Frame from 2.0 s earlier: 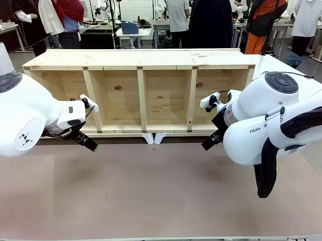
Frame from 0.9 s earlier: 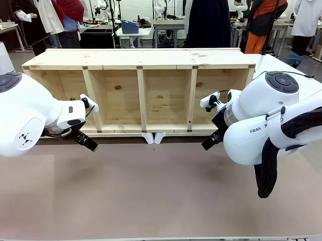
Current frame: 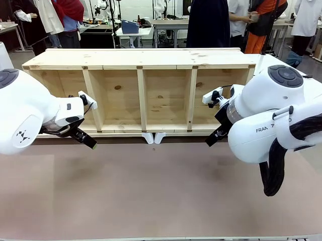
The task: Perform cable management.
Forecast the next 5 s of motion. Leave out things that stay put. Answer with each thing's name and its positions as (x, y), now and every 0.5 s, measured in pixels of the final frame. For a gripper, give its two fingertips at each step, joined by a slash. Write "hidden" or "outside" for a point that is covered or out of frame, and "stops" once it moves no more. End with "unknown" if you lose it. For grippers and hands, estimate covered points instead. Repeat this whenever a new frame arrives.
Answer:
black power cable with plug: (292, 75) hidden hidden (272, 79) (272, 79) (272, 79) (271, 79) (267, 78) (269, 77) (259, 86) hidden
robot's left gripper: (96, 147)/(80, 136) (85, 132)/(67, 120) (64, 116)/(43, 103) (42, 105)/(16, 92) (14, 104)/outside (13, 107)/outside stops
robot's right gripper: (226, 131)/(209, 143) (238, 115)/(218, 128) (261, 98)/(237, 111) (286, 88)/(256, 100) (301, 92)/(268, 102) stops

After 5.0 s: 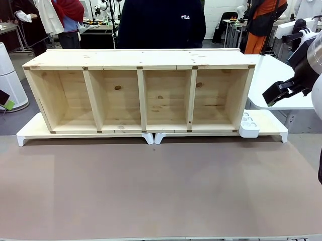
black power cable with plug: hidden hidden hidden hidden hidden hidden (117, 142) (113, 146) (116, 154) (120, 163) (121, 171)

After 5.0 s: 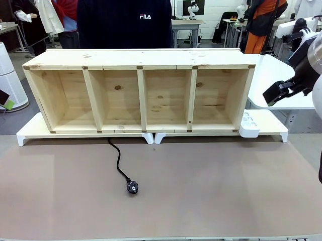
robot's right gripper: (301, 93)/(269, 103) (301, 93)/(269, 103) (301, 93)/(269, 103) (301, 93)/(269, 103) (262, 86)/(234, 98) (213, 99)/(187, 110) (179, 120)/(155, 133) (164, 142)/(141, 157) (154, 156)/(130, 171) stops

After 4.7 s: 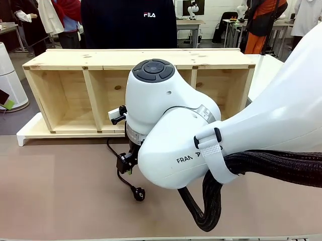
robot's right gripper: (153, 156)/(129, 171) (151, 158)/(128, 172) (135, 177)/(112, 192) (134, 185)/(112, 200) (139, 190)/(117, 205) (137, 191)/(122, 202) (140, 190)/(124, 202) (137, 191)/(129, 197) (136, 191)/(132, 194) (135, 191)/(132, 194) (132, 191)/(128, 193)

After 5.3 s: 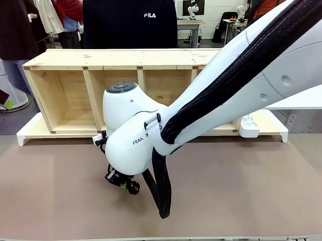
black power cable with plug: (119, 169) (130, 163) (141, 156) (153, 150) (158, 149) (158, 149) (160, 149) (173, 148) (193, 146) (207, 141) (217, 135)
robot's right gripper: (129, 185)/(125, 188) (134, 176)/(131, 179) (156, 167)/(152, 169) (181, 160)/(177, 162) (192, 160)/(188, 161) (192, 160)/(188, 162) (192, 160)/(188, 162) (198, 158)/(194, 160) (223, 158)/(218, 159) (249, 154)/(244, 154) (267, 147)/(262, 148)

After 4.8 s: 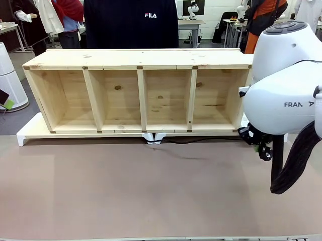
black power cable with plug: (215, 139) (219, 131) (216, 134) (216, 134) (215, 134) (214, 138) (214, 143) stops
robot's right gripper: (261, 150)/(256, 151) (272, 139)/(267, 140) (276, 130)/(272, 130) (277, 120)/(272, 120) (274, 113)/(270, 113) (268, 106)/(264, 106) (263, 104)/(259, 104) stops

